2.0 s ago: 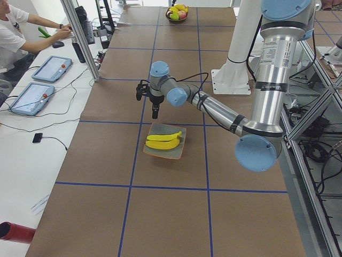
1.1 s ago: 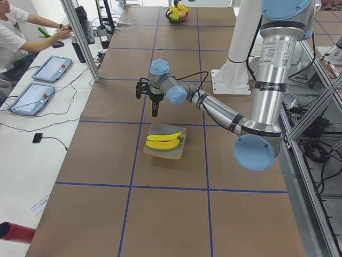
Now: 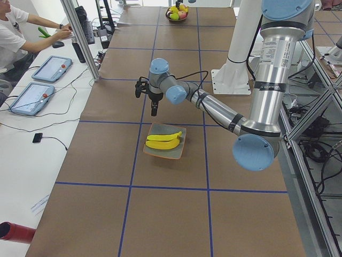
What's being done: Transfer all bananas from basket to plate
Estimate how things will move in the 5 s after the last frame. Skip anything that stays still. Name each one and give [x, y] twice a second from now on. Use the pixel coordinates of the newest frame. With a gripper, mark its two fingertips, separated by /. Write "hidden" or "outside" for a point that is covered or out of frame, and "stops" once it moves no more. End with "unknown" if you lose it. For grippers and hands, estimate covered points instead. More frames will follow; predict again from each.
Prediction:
yellow banana: [180, 8] [180, 8] [180, 8] [179, 7] [177, 4] [175, 1] [170, 1] [164, 4] [155, 16] [146, 28] [150, 37]
robot's left gripper: [153, 116]/[155, 103] [154, 115]/[155, 102] [154, 114]/[155, 102] [153, 114]/[155, 101] [153, 113]/[155, 101] [153, 114]/[155, 101] [152, 113]/[154, 101] [146, 108]/[147, 95] [139, 95]/[138, 83] [138, 86]/[136, 73] [145, 73]/[141, 61]
robot's right gripper: [179, 8]/[183, 2] [179, 9]/[182, 3] [180, 10]/[183, 4] [181, 10]/[182, 7] [179, 8]/[181, 4] [177, 2]/outside outside [164, 1]/outside [154, 13]/[156, 12] [148, 27]/[150, 28] [149, 36]/[151, 38]

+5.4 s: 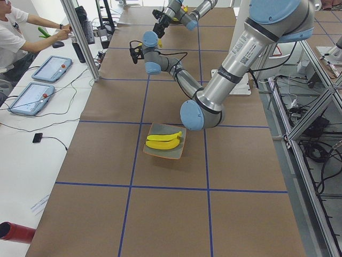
yellow banana: [152, 43] [155, 47] [158, 50] [158, 51] [159, 51] [160, 51] [161, 50] [158, 59] [156, 72] [156, 86] [157, 100]
robot's left gripper: [149, 68]/[145, 55] [155, 60]/[150, 47] [157, 58]/[152, 46] [158, 57]/[153, 45] [159, 56]/[154, 44] [159, 54]/[155, 46] [159, 53]/[156, 48] [158, 59]/[156, 53] [153, 78]/[151, 72] [152, 90]/[151, 85] [158, 109]/[157, 105]
robot's right gripper: [153, 40]/[155, 42] [158, 46]/[159, 48] [162, 49]/[161, 50] [164, 50]/[163, 51] [165, 50]/[165, 52] [166, 49]/[165, 51] [165, 47]/[164, 50] [166, 42]/[164, 47] [163, 43]/[162, 46] [161, 45]/[161, 47] [160, 46]/[161, 47]

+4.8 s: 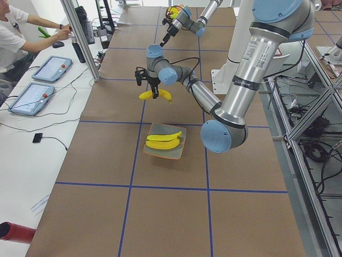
yellow banana: [156, 95] [159, 106] [162, 118] [164, 126] [165, 132] stops
robot's left gripper: [155, 100]/[154, 95] [160, 118]/[159, 113] [162, 125]/[161, 121] [164, 132]/[163, 127] [165, 133]/[163, 126] [162, 129]/[160, 119] [156, 113]/[154, 103] [154, 108]/[153, 97] [154, 107]/[153, 96] [156, 107]/[154, 96] [157, 105]/[155, 94]
robot's right gripper: [160, 46]/[161, 47] [160, 46]/[160, 46] [160, 45]/[160, 46] [160, 46]/[160, 46] [159, 45]/[160, 46] [159, 44]/[160, 45] [157, 36]/[158, 35] [157, 20]/[157, 17] [167, 10]/[166, 7] [179, 8]/[176, 4] [185, 8]/[181, 4]

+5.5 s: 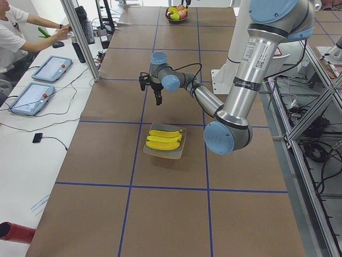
yellow banana: [178, 11] [178, 11] [178, 11] [178, 11] [178, 11] [177, 9] [176, 8] [170, 4] [162, 4] [154, 13] [155, 27]
robot's left gripper: [158, 105]/[156, 94] [158, 105]/[156, 94] [158, 105]/[156, 94] [158, 104]/[156, 93] [158, 104]/[156, 93] [158, 104]/[156, 93] [159, 102]/[156, 91] [159, 100]/[157, 89] [157, 95]/[155, 83] [151, 87]/[150, 75] [146, 77]/[146, 65]
robot's right gripper: [187, 8]/[183, 4] [187, 8]/[184, 5] [188, 8]/[185, 6] [188, 8]/[185, 6] [188, 8]/[186, 6] [187, 8]/[186, 7] [186, 6]/[185, 5] outside outside [162, 7]/[161, 7] [164, 22]/[163, 21]

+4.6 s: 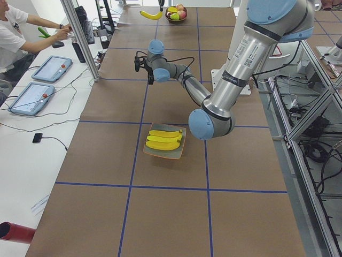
yellow banana: [151, 16] [156, 31] [160, 42] [160, 45] [161, 46] [162, 47] [162, 48] [162, 48] [162, 48] [158, 53] [153, 73]
robot's left gripper: [149, 83]/[149, 71] [145, 75]/[146, 62] [145, 67]/[146, 55] [151, 63]/[152, 50] [154, 59]/[155, 46] [153, 60]/[155, 47] [155, 58]/[156, 46] [156, 57]/[157, 47] [158, 55]/[158, 50] [153, 59]/[154, 55] [144, 81]/[145, 76]
robot's right gripper: [162, 11]/[162, 11] [165, 25]/[164, 25] [170, 36]/[169, 36] [170, 39]/[169, 39] [170, 41]/[169, 41] [171, 41]/[171, 41] [171, 41]/[171, 41] [171, 41]/[171, 41] [171, 41]/[170, 41] [168, 34]/[164, 34] [161, 34]/[158, 32]

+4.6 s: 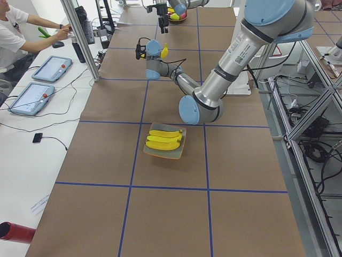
yellow banana: [156, 54] [152, 81] [156, 99] [161, 116] [166, 129] [168, 132] [167, 134] stops
robot's left gripper: [150, 64]/[150, 59] [144, 89]/[145, 83] [149, 110]/[150, 105] [151, 128]/[153, 123] [156, 138]/[157, 132] [157, 139]/[158, 133] [155, 142]/[157, 129] [145, 145]/[147, 132] [134, 153]/[137, 140] [123, 165]/[129, 151] [115, 165]/[122, 149]
robot's right gripper: [166, 33]/[162, 33] [160, 34]/[158, 32] [159, 35]/[157, 32] [159, 35]/[157, 33] [159, 35]/[157, 33] [159, 35]/[157, 33] [159, 35]/[157, 32] [156, 32]/[155, 29] [152, 27]/[152, 23] [153, 20]/[153, 16] [157, 17]/[158, 11]

